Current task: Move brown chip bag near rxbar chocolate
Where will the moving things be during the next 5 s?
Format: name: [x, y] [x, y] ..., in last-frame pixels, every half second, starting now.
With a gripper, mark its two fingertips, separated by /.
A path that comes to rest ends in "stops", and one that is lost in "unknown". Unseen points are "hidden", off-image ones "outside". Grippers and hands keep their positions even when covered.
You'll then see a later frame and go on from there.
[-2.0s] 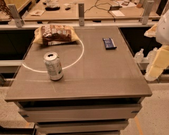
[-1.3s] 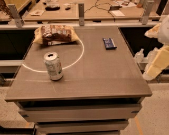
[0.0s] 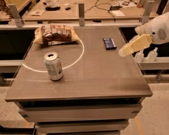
robot gripper with yellow fingers: [121, 54]/[131, 42] [108, 48]/[117, 37] [101, 49]/[109, 37] [99, 49]/[107, 37] [91, 46]/[98, 35] [82, 42]/[89, 31] [79, 39]/[86, 28] [73, 39]/[79, 28] [65, 36]/[71, 25] [63, 41]/[69, 28] [64, 45]/[68, 30]

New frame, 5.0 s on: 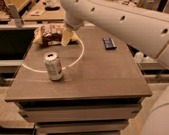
brown chip bag: [56, 35] [56, 35] [56, 35] [56, 35] [56, 35] [56, 35] [56, 35] [55, 34] [58, 34] [62, 34] [67, 33]
robot gripper with yellow fingers: [64, 45]/[68, 30] [66, 43]/[69, 29] [63, 42]/[67, 28] [58, 41]/[63, 28] [54, 42]/[59, 28] [52, 43]/[57, 29] [53, 44]/[58, 30] [57, 42]/[60, 30] [62, 40]/[64, 30] [67, 37]/[69, 30] [72, 34]/[74, 29]

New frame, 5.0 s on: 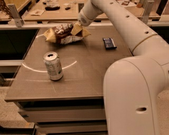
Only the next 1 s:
brown chip bag: [67, 33] [74, 34] [83, 36]
robot gripper with yellow fingers: [72, 34]/[74, 29] [80, 36]/[82, 30] [90, 37]/[91, 32]

